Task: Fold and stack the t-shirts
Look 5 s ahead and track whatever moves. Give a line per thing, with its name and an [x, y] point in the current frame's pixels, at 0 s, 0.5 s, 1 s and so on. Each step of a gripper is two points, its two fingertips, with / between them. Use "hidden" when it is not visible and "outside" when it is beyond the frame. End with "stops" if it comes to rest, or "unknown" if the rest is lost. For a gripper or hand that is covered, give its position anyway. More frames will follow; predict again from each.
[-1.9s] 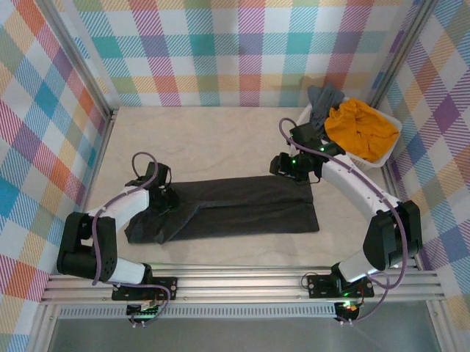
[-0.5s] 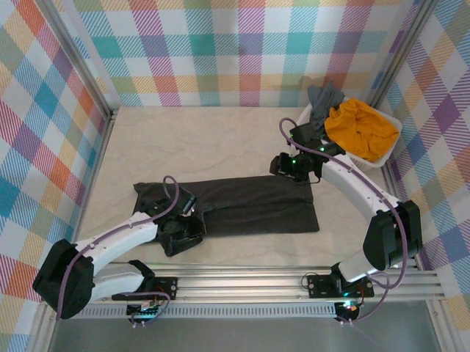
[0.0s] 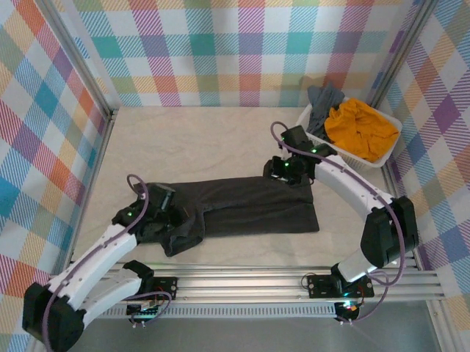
dark grey t-shirt: [220, 210] [220, 210] [220, 210] [220, 210] [220, 210] [220, 210] [222, 209] [222, 208] [222, 208] [222, 208] [224, 196]
robot's left gripper: [174, 221]/[183, 216] [185, 235]/[188, 233] [156, 224]/[164, 218] [150, 229]/[156, 223] [156, 227]/[159, 225] [153, 223]/[153, 223] [150, 206]/[150, 206] [146, 206]/[146, 205] [135, 208]/[145, 201] [157, 217]/[162, 210] [161, 193]/[164, 188]
robot's right gripper: [266, 175]/[276, 178] [253, 185]/[263, 187] [252, 181]/[262, 183] [261, 187]/[269, 191] [263, 190]/[272, 194] [263, 190]/[272, 194] [264, 192]/[272, 196] [265, 193]/[274, 196] [268, 193]/[276, 196] [284, 184]/[292, 187] [290, 193]/[297, 195]

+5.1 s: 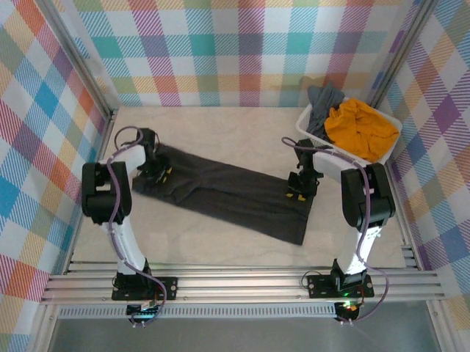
dark grey t-shirt: [224, 193] [227, 188] [229, 182] [231, 178] [231, 178] [231, 178] [231, 178] [232, 178] [232, 178] [233, 179] [235, 181]
robot's left gripper: [165, 179]/[168, 174] [205, 128]/[207, 123] [226, 125]/[228, 121] [229, 121]/[233, 112] [189, 162]/[193, 158] [195, 239]/[201, 236] [197, 245]/[206, 241] [195, 248]/[205, 245] [190, 250]/[204, 245] [203, 246]/[206, 245] [206, 247]/[206, 247]
robot's right gripper: [290, 196]/[297, 199] [264, 221]/[273, 223] [241, 225]/[249, 228] [232, 219]/[240, 224] [260, 222]/[271, 227] [254, 233]/[265, 236] [259, 236]/[262, 236] [261, 243]/[261, 243] [264, 243]/[265, 243] [265, 243]/[265, 243] [267, 249]/[268, 249]

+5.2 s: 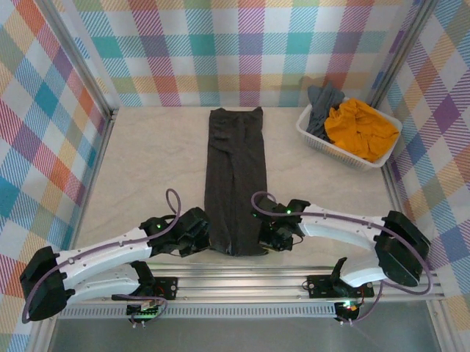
dark grey t-shirt: [236, 182] [236, 165] [236, 159] [236, 156] [236, 155] [236, 155] [236, 154] [236, 164] [238, 197] [239, 190] [239, 182]
robot's left gripper: [206, 243]/[206, 243] [205, 199]/[205, 199] [211, 167]/[211, 167] [203, 164]/[214, 157] [200, 198]/[210, 188] [201, 201]/[209, 191] [209, 194]/[209, 194] [211, 196]/[211, 196] [204, 232]/[204, 232] [204, 199]/[205, 199] [209, 158]/[209, 158]
robot's right gripper: [267, 246]/[268, 246] [259, 196]/[259, 196] [263, 167]/[263, 167] [259, 155]/[269, 162] [262, 189]/[275, 197] [258, 196]/[267, 202] [261, 194]/[261, 194] [262, 200]/[262, 200] [270, 241]/[270, 241] [272, 209]/[272, 209] [272, 169]/[272, 169]

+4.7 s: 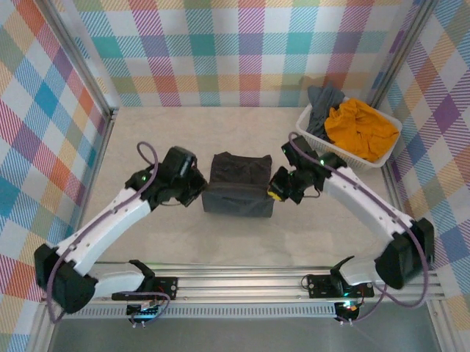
dark grey t-shirt: [239, 186] [239, 179] [240, 178] [240, 178] [232, 174] [194, 158] [166, 139] [162, 130] stops
robot's left gripper: [203, 186]/[203, 186] [210, 158]/[213, 155] [218, 191]/[227, 179] [233, 207]/[238, 194] [239, 195]/[240, 191] [192, 172]/[192, 172] [145, 154]/[145, 154] [159, 143]/[159, 143] [167, 133]/[166, 124] [169, 146]/[176, 124] [121, 182]/[144, 168]
robot's right gripper: [272, 194]/[272, 194] [266, 155]/[271, 160] [275, 153]/[287, 162] [275, 185]/[286, 194] [274, 185]/[285, 193] [274, 180]/[285, 189] [269, 180]/[279, 189] [264, 176]/[275, 185] [264, 175]/[275, 183] [264, 171]/[284, 184] [316, 168]/[343, 172]

